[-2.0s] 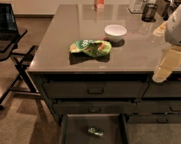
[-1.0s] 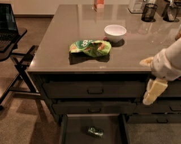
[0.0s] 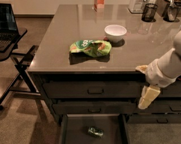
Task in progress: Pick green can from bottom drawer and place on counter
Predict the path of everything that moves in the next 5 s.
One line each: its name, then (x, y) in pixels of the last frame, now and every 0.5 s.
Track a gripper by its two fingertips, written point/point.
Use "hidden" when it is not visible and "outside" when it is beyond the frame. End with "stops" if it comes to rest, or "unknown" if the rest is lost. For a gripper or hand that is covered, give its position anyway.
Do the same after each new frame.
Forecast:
robot gripper: (136, 68)/(141, 108) (136, 67)/(140, 109) (137, 68)/(142, 110) (148, 92)/(157, 136) (151, 100)/(162, 143) (136, 105)/(145, 143) (127, 110)/(132, 143) (127, 108)/(132, 143) (124, 108)/(128, 143) (120, 109)/(122, 143) (117, 111)/(117, 143)

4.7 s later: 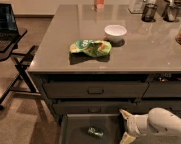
robot gripper: (120, 109)/(120, 143) (115, 111)/(116, 143) (114, 112)/(114, 143) (112, 114)/(111, 143) (110, 117)/(111, 143) (107, 119)/(109, 143) (105, 120)/(107, 143) (106, 120)/(105, 143) (106, 120)/(103, 143) (103, 121)/(100, 143) (101, 123)/(98, 142)

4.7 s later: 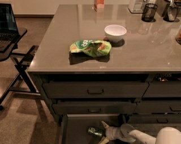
green can: (96, 132) (96, 132) (96, 132) (96, 132) (97, 133) (102, 135) (109, 137) (115, 137) (117, 134) (117, 133) (115, 134)
robot gripper: (102, 122)/(99, 143) (101, 124)/(98, 142) (99, 126)/(97, 139) (98, 128)/(97, 138) (100, 129)/(99, 139) (104, 131)/(103, 141) (112, 133)/(110, 143) (118, 132)/(116, 143) (120, 129)/(118, 142) (121, 128)/(119, 141) (119, 127)/(118, 143)

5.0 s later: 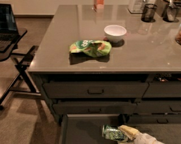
green can: (115, 134) (105, 125) (94, 116) (97, 111) (102, 103) (108, 92) (114, 73) (110, 65) (109, 62) (117, 44) (123, 35)
robot gripper: (119, 127)/(118, 143) (108, 118)/(109, 135) (97, 108)/(101, 126) (100, 103)/(104, 121) (106, 96)/(108, 115) (112, 83)/(112, 103) (119, 64)/(117, 84) (114, 57)/(113, 76) (114, 54)/(113, 73) (124, 35)/(120, 56) (130, 28)/(125, 48)

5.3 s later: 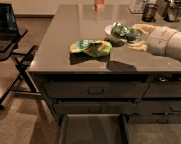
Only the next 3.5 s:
green can: (126, 33) (128, 35) (131, 37) (127, 43) (126, 46) (126, 46) (126, 45) (130, 48)
robot gripper: (132, 26)/(127, 46) (135, 30)/(129, 47) (137, 33)/(131, 49) (133, 38)/(127, 54) (132, 41)/(126, 56) (132, 41)/(126, 56) (132, 40)/(126, 55) (140, 31)/(125, 64)

